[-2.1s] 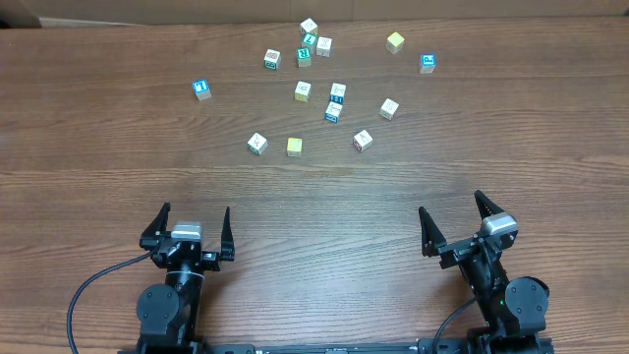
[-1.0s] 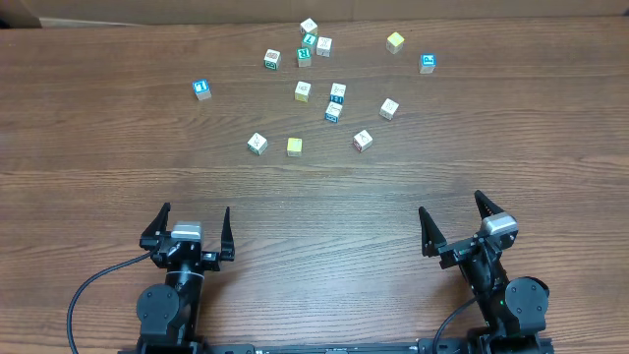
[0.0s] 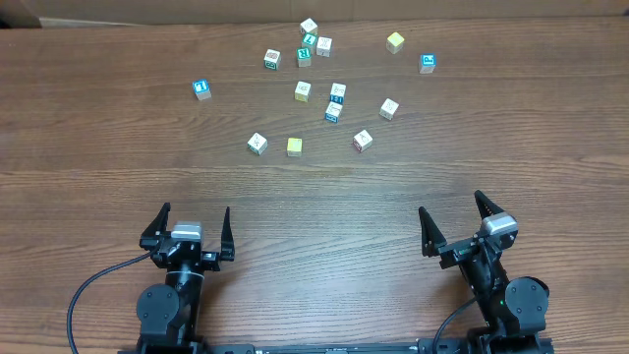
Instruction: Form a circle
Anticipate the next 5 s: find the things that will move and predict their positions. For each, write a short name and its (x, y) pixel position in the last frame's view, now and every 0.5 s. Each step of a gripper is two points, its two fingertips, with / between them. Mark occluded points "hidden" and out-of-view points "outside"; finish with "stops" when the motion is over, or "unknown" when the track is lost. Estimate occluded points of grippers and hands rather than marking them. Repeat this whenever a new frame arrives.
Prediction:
robot's left gripper: (168, 206)/(223, 210) (168, 206)/(223, 210) (162, 191)/(228, 210) (107, 185)/(201, 216) (147, 58)/(226, 99) (209, 56)/(260, 66) (247, 76)/(248, 76) (266, 105)/(266, 105) (277, 141)/(296, 140) (278, 148)/(300, 147) (282, 147)/(305, 148)

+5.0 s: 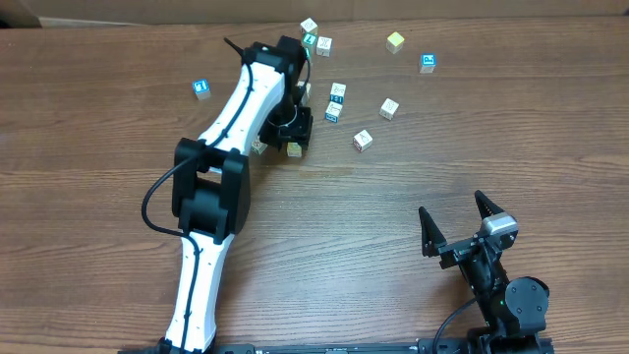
yellow-topped block: (295, 148) (291, 149) (285, 158) (289, 171) (324, 183) (318, 185) (311, 187) stops
robot's left gripper: (282, 147)/(305, 148) (288, 149)/(294, 149) (283, 158)/(289, 158) (288, 172)/(295, 172) (321, 183)/(328, 183) (325, 182)/(333, 182) (313, 196)/(320, 196) (304, 187)/(314, 187) (300, 193)/(318, 194) (287, 188)/(331, 191) (271, 129)/(293, 127)

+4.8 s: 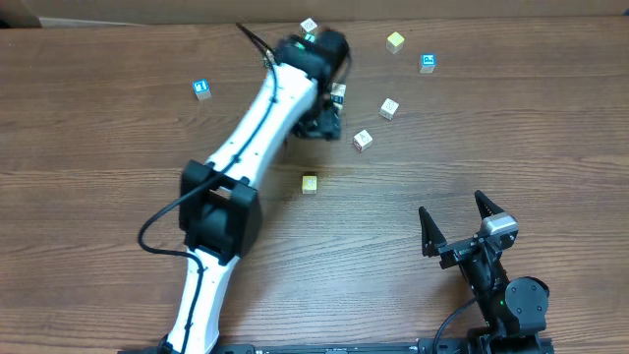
white block with green side: hidden hidden (258, 144) (259, 145) (260, 146) (261, 148) (263, 154) (261, 182) (261, 205) (266, 214) hidden
robot's left gripper: (286, 140)/(323, 138) (253, 119)/(278, 120) (249, 128)/(279, 133) (248, 138)/(275, 143) (252, 142)/(268, 145) (256, 144)/(267, 146) (259, 152)/(269, 153) (254, 181)/(263, 182) (254, 197)/(263, 199) (261, 214)/(269, 215) (268, 218)/(275, 220)

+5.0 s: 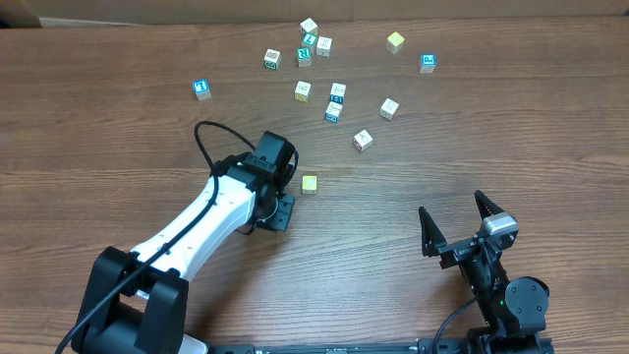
robot's left gripper: (268, 218)/(275, 220) (273, 205)/(282, 208) (277, 204)/(286, 206) (290, 210)/(299, 210) (301, 223)/(309, 223) (291, 205)/(300, 205) (287, 212)/(298, 213) (282, 210)/(302, 211) (287, 209)/(299, 210) (287, 204)/(299, 205) (288, 202)/(301, 203)

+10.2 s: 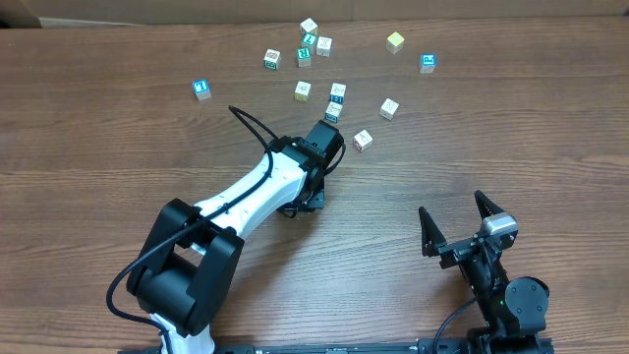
robot's left gripper: (289, 203)/(300, 203) (286, 203)/(303, 202) (273, 209)/(307, 209) (271, 171)/(311, 170) (188, 165)/(234, 149) (141, 176)/(184, 153) stops
robot's right gripper: (425, 209)/(474, 192) (425, 209)/(474, 192) (425, 209)/(474, 192) (425, 209)/(474, 192) (425, 209)/(474, 192) (425, 209)/(474, 192) (427, 207)/(477, 192) (425, 207)/(474, 188) (449, 196)/(504, 177) (446, 99)/(504, 92) (402, 62)/(448, 62)

